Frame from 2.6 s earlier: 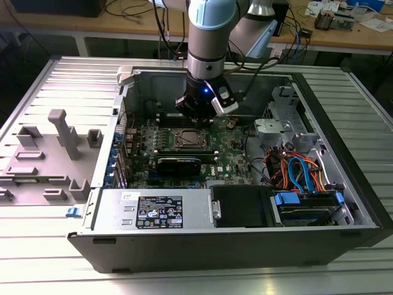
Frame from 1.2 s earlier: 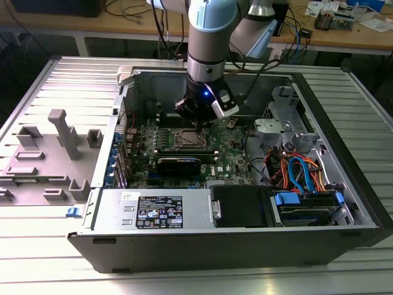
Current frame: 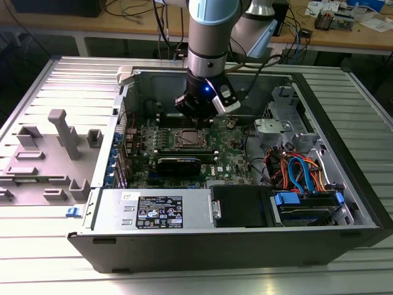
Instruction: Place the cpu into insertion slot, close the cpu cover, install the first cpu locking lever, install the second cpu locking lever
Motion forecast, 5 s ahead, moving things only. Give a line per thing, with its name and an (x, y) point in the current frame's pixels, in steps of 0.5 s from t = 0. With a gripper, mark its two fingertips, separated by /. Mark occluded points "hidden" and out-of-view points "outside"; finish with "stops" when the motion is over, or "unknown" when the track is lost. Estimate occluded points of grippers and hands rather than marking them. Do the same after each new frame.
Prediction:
gripper: (199, 127)/(198, 127) (199, 128)/(199, 128) (199, 130)/(199, 130) (199, 129)/(199, 129) (200, 130)/(199, 130) (200, 135)/(200, 135) (200, 135)/(199, 135) (199, 134)/(199, 134) (194, 138)/(194, 138) (189, 141)/(189, 141) (184, 143)/(183, 143)

